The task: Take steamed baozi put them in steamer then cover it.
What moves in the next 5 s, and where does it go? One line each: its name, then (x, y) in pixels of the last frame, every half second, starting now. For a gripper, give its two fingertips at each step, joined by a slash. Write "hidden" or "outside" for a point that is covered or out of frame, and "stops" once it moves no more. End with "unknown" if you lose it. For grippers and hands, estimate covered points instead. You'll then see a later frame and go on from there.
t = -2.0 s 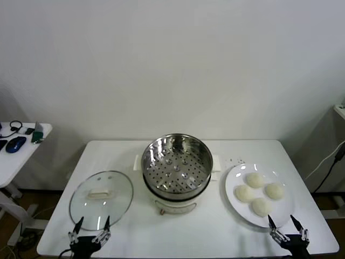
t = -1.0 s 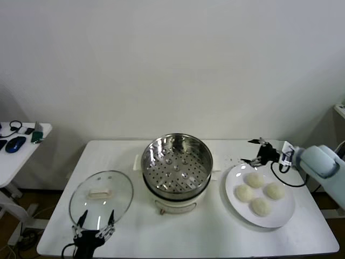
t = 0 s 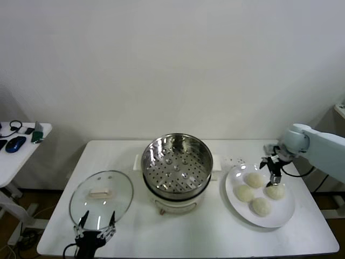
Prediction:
white baozi: (254, 180) (254, 180) (252, 179) (248, 160) (206, 129) (184, 143) (178, 152) stops
robot's right gripper: (262, 172)/(268, 190) (257, 171)/(262, 189) (254, 172)/(258, 187) (238, 141)/(245, 156) (189, 130)/(206, 139) (174, 145)/(191, 148) (171, 152)/(188, 154) (172, 146)/(192, 150) (222, 125)/(238, 141) (253, 162)/(259, 182) (249, 177)/(254, 197)

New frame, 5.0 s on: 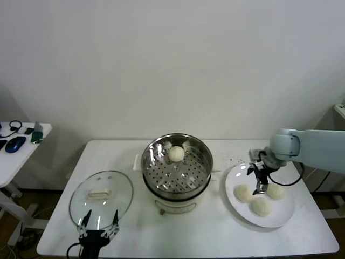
white baozi: (244, 193) (244, 193) (244, 188) (232, 163) (201, 141) (167, 150) (161, 164) (160, 167) stops
robot's left gripper: (93, 208)/(118, 208) (92, 209)/(117, 209) (92, 209)/(117, 208) (92, 205)/(118, 205) (93, 202)/(119, 203) stops
robot's right gripper: (249, 177)/(254, 197) (244, 184)/(249, 202) (244, 181)/(248, 197) (235, 149)/(240, 165) (188, 128)/(191, 145) (163, 147)/(167, 163) (161, 158)/(164, 174) (163, 151)/(168, 170) (221, 144)/(229, 164) (262, 178)/(270, 200) (262, 195)/(269, 216)

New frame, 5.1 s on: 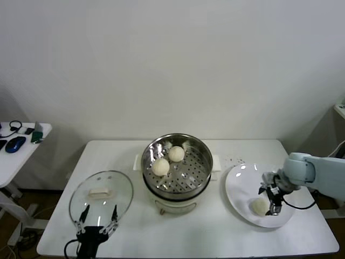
white baozi: (261, 207) (260, 205) (257, 193) (229, 143) (194, 158) (182, 180) (177, 184) stops
robot's right gripper: (262, 195)/(269, 216) (261, 196)/(267, 214) (254, 179)/(262, 196) (216, 135)/(232, 148) (180, 161)/(200, 166) (173, 179)/(191, 181) (171, 182)/(189, 184) (172, 170)/(194, 173) (222, 139)/(242, 151) (275, 160)/(288, 180) (280, 176)/(289, 195)

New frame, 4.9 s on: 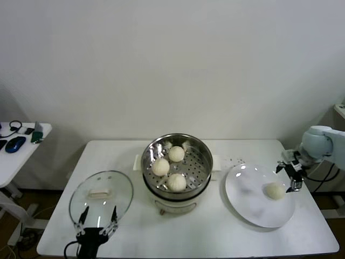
white baozi: (275, 191) (275, 191) (272, 189) (267, 174) (228, 148) (200, 153) (194, 164) stops
robot's left gripper: (90, 204)/(116, 204) (89, 206)/(115, 206) (89, 206)/(115, 205) (90, 204)/(116, 204) (88, 203)/(114, 202) (87, 203)/(113, 203) (86, 203)/(113, 203) (86, 202)/(112, 202) (87, 199)/(114, 199) (87, 195)/(113, 196) (84, 188)/(110, 190)
robot's right gripper: (280, 175)/(290, 194) (277, 181)/(285, 200) (275, 183)/(281, 199) (264, 163)/(271, 179) (220, 134)/(227, 151) (197, 148)/(204, 165) (195, 158)/(201, 174) (192, 157)/(199, 175) (182, 127)/(182, 146) (215, 92)/(201, 106) (252, 106)/(231, 114)

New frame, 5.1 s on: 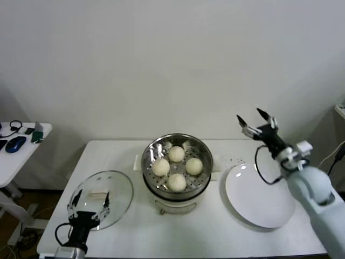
glass lid with white handle: (101, 200) (101, 200) (101, 200) (101, 200) (101, 200) (101, 200) (96, 200) (91, 186) (106, 170) (137, 159) (161, 154)
robot's left gripper: (83, 188)/(109, 190) (69, 183)/(96, 189) (63, 181)/(79, 191) (83, 187)/(91, 198) (94, 183)/(100, 194) (97, 178)/(100, 187) (96, 183)/(97, 185) (91, 174)/(91, 175) (87, 139)/(88, 140) (127, 125)/(128, 127) (165, 130)/(165, 132)
robot's right gripper: (259, 116)/(239, 123) (286, 179)/(263, 180) (287, 204)/(263, 203) (282, 215)/(259, 213) (284, 220)/(260, 217) (286, 221)/(263, 217) (285, 221)/(261, 217) (288, 219)/(263, 216) (287, 216)/(263, 213) (287, 213)/(262, 210) (286, 213)/(262, 209)

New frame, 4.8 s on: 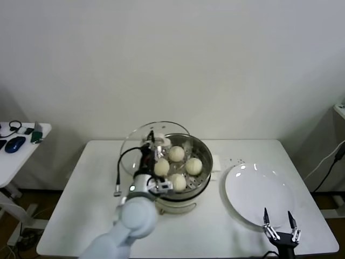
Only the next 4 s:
glass lid with white handle: (156, 152) (169, 156) (179, 161) (177, 162) stops
robot's left gripper: (152, 130)/(152, 131) (176, 132)/(176, 134) (177, 140)/(177, 141) (176, 142)/(176, 144) (175, 143)/(175, 145) (178, 141)/(179, 146) (175, 139)/(179, 153) (129, 141)/(146, 155) (99, 161)/(124, 167)

